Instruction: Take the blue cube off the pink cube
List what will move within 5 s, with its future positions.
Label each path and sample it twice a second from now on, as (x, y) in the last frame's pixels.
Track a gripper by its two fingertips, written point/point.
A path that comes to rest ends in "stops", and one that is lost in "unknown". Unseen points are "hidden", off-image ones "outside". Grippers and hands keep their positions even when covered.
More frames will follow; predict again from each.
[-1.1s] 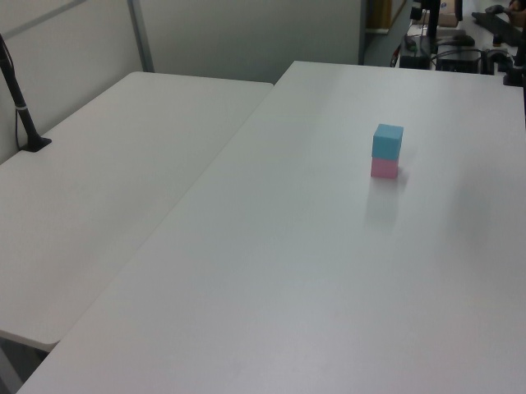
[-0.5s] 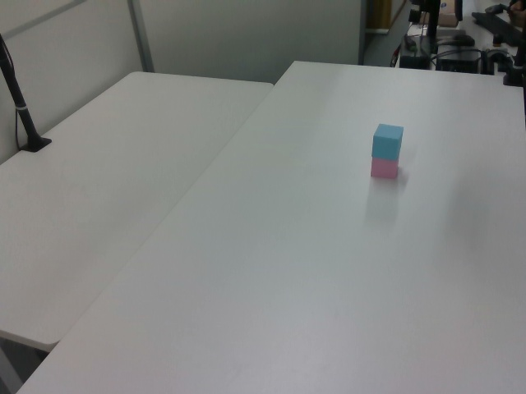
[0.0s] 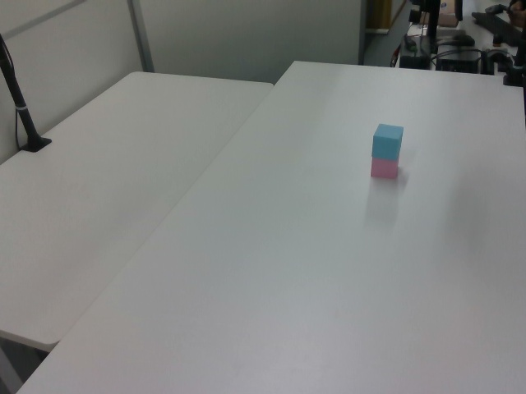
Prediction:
blue cube: (387, 142) (387, 142) (387, 142) (387, 142) (387, 143) (402, 123) (422, 121) (435, 134) stops
gripper: (427, 13)/(415, 23) (426, 35)/(423, 48) (410, 92)/(403, 107) (391, 125)/(382, 142) (395, 134)/(388, 150) (400, 121)/(396, 133) (432, 109)/(431, 119) (437, 129)/(438, 140) (437, 124)/(437, 141) (436, 106)/(432, 122) (427, 62)/(411, 76)

